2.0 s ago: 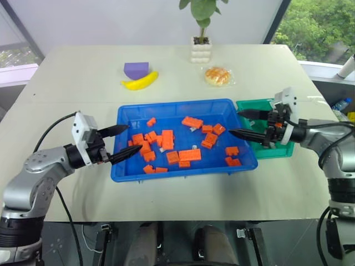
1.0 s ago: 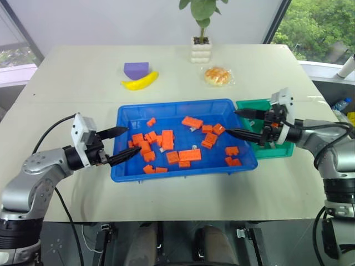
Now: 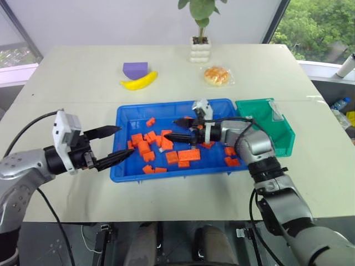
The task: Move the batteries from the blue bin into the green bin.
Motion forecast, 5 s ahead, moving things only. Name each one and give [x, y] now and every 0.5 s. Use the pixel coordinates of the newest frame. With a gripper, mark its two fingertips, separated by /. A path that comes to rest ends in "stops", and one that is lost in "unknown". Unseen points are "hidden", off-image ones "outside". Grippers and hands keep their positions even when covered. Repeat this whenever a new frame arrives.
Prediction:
grey battery: [165, 147] [165, 147] [163, 143] [161, 141] [161, 141] [161, 141] [161, 141] [161, 141] [162, 141] [163, 139] [182, 118]
long orange brick: [168, 140] [167, 139] [173, 137] [171, 123] [180, 127] [180, 127] [180, 127] hidden hidden hidden [180, 127]
square orange brick: [172, 157] [172, 157] [174, 166] stops
left gripper: [121, 128]/[135, 150] [122, 130]/[136, 151] [121, 129]/[136, 151] [124, 129]/[138, 150] [124, 129]/[139, 150] [125, 129]/[139, 150] [126, 131]/[141, 152] [126, 132]/[142, 152] [127, 130]/[144, 151] [127, 129]/[144, 149] [133, 123]/[148, 144]
right gripper: [173, 121]/[164, 136] [170, 128]/[160, 143] [163, 125]/[161, 129] [161, 108]/[158, 114] [169, 103]/[163, 117] [166, 119]/[169, 139] [154, 131]/[156, 150] [156, 137]/[160, 153] [157, 137]/[160, 150] [159, 136]/[161, 144] [179, 115]/[180, 121]

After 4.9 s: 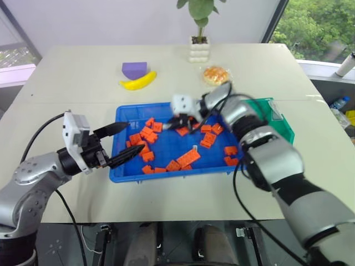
grey battery: [169, 126] [231, 91] [262, 112] [262, 123] [262, 124] hidden hidden hidden hidden hidden [262, 124]
long orange brick: [189, 158] [189, 158] [189, 158] [189, 158] [189, 158] [189, 158] [189, 158] [189, 158] [189, 158] [187, 156] [163, 137]
square orange brick: [174, 166] [174, 166] [174, 166] [174, 166] [174, 166] [174, 166] [174, 166] [174, 166] [174, 166] [158, 154] [158, 154]
left gripper: [129, 124]/[145, 145] [148, 119]/[159, 141] [153, 113]/[164, 134] [152, 115]/[163, 135] [145, 116]/[156, 138] [144, 118]/[156, 140] [143, 119]/[156, 141] [141, 119]/[155, 140] [141, 119]/[155, 140] [139, 143]/[147, 167] [139, 144]/[147, 168]
right gripper: [166, 122]/[168, 129] [230, 87]/[229, 94] [261, 109]/[258, 114] [266, 102]/[255, 118] [234, 92]/[225, 115] [206, 116]/[210, 143] [191, 129]/[202, 156] [183, 140]/[197, 165] [180, 149]/[197, 168] [188, 151]/[189, 161] [163, 131]/[159, 145]

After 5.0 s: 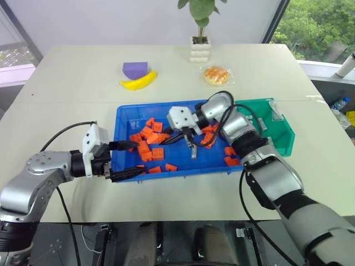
grey battery: [194, 151] [194, 151] [194, 151] [194, 151] [193, 152] [190, 155] [189, 156] [186, 152] [222, 104] [237, 113] [252, 122]
long orange brick: [163, 137] [162, 138] [162, 138] [162, 138] [162, 138] [162, 138] [162, 138] [166, 144] stops
left gripper: [139, 144]/[147, 168] [134, 146]/[143, 172] [138, 129]/[149, 154] [144, 123]/[155, 147] [148, 121]/[158, 145] [145, 130]/[154, 154] [144, 137]/[151, 163] [145, 148]/[150, 176] [155, 118]/[163, 142] [158, 118]/[166, 142] [161, 118]/[168, 142]
right gripper: [163, 131]/[159, 145] [150, 123]/[156, 150] [185, 111]/[180, 134] [192, 126]/[187, 149] [194, 135]/[190, 158] [192, 139]/[191, 163] [190, 150]/[190, 162] [190, 149]/[189, 156] [228, 101]/[225, 108] [231, 92]/[224, 105] [235, 84]/[222, 102]

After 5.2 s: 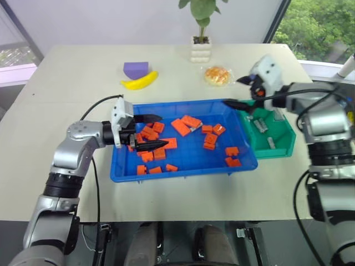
grey battery: [196, 127] [196, 127] hidden [199, 131] [199, 131] [199, 131] [198, 132] [198, 124] [230, 93] [267, 106] [257, 125]
long orange brick: [180, 127] [180, 127] [180, 127] [180, 127] [180, 127] [180, 127] [178, 127] [172, 128] stops
left gripper: [163, 118]/[169, 142] [143, 117]/[154, 140] [139, 116]/[152, 139] [138, 116]/[152, 139] [139, 118]/[152, 140] [140, 119]/[154, 141] [141, 119]/[155, 142] [141, 120]/[155, 143] [145, 116]/[157, 138] [153, 114]/[163, 136] [150, 111]/[160, 132]
right gripper: [236, 80]/[222, 101] [196, 109]/[183, 122] [193, 119]/[181, 131] [191, 117]/[184, 125] [195, 118]/[189, 130] [198, 120]/[193, 138] [198, 124]/[195, 141] [201, 121]/[199, 127] [233, 90]/[230, 96] [273, 99]/[266, 107] [270, 96]/[254, 112]

